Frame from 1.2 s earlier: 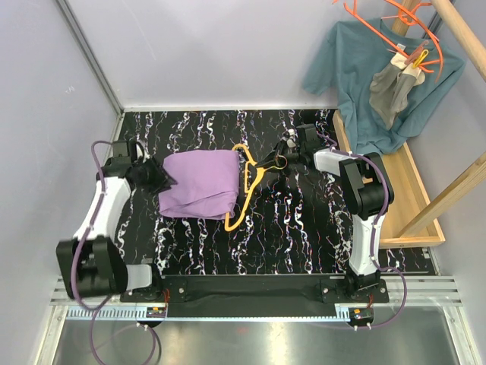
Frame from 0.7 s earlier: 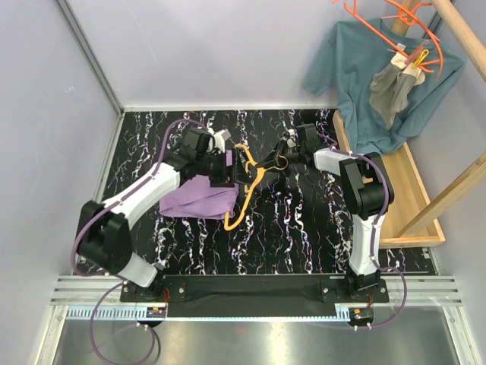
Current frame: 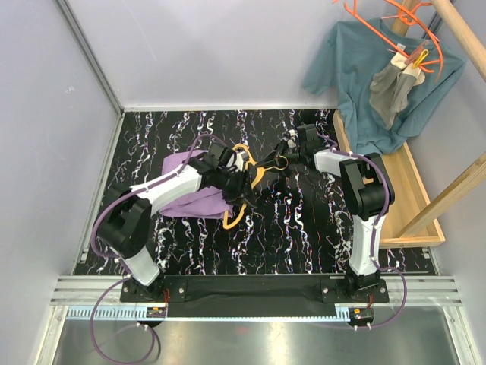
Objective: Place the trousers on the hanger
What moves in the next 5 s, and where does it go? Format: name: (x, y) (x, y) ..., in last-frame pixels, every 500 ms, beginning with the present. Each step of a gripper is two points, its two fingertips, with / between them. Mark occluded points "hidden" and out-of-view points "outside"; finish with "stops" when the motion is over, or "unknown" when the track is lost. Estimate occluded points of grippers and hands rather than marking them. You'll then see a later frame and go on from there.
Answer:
purple trousers: (200, 184) (201, 183) (201, 182) (201, 182) (201, 182) (202, 182) (204, 181) (214, 170) (250, 154) (260, 137) (267, 133)
yellow hanger: (246, 182) (245, 182) (244, 182) (244, 182) (244, 183) (243, 184) (243, 179) (248, 161) (259, 130) (267, 106) (271, 102)
robot's left gripper: (249, 206)/(257, 205) (251, 207)/(253, 207) (251, 208)/(252, 207) (251, 208)/(253, 207) (251, 208)/(253, 208) (250, 207)/(252, 207) (250, 205)/(251, 205) (255, 185)/(256, 184) (268, 148)/(269, 147) (281, 116)/(281, 114) (283, 110)/(283, 108)
robot's right gripper: (256, 167)/(257, 167) (260, 165)/(265, 174) (289, 132)/(299, 147) (281, 157)/(291, 166) (281, 165)/(285, 169) (280, 169)/(280, 169) (281, 143)/(296, 161) (296, 128)/(309, 148) (301, 109)/(306, 123) (284, 105)/(287, 115) (274, 92)/(276, 101)

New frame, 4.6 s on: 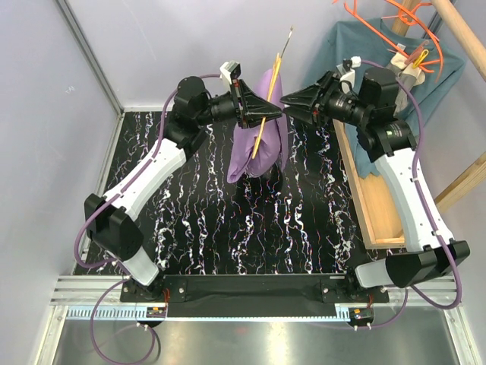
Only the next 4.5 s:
purple trousers: (259, 132) (270, 134) (268, 138) (267, 156) (297, 151) (352, 129) (394, 119) (404, 124) (405, 133) (402, 133)
yellow hanger: (269, 100) (272, 102) (275, 103) (275, 106) (313, 102) (358, 82) (398, 71) (414, 76) (419, 82) (418, 81)
robot's left gripper: (282, 111)/(282, 110) (284, 112)/(284, 110) (287, 114)/(287, 112) (288, 119)/(287, 109) (231, 137)/(240, 126) (215, 157)/(230, 149) (216, 158)/(231, 150) stops
robot's right gripper: (281, 100)/(283, 109) (275, 87)/(277, 96) (274, 82)/(277, 93) (269, 93)/(269, 94) (312, 93)/(312, 94) (354, 62)/(355, 63) (387, 50)/(388, 51) (406, 53)/(406, 54) (406, 67)/(407, 68) (393, 58)/(402, 81)

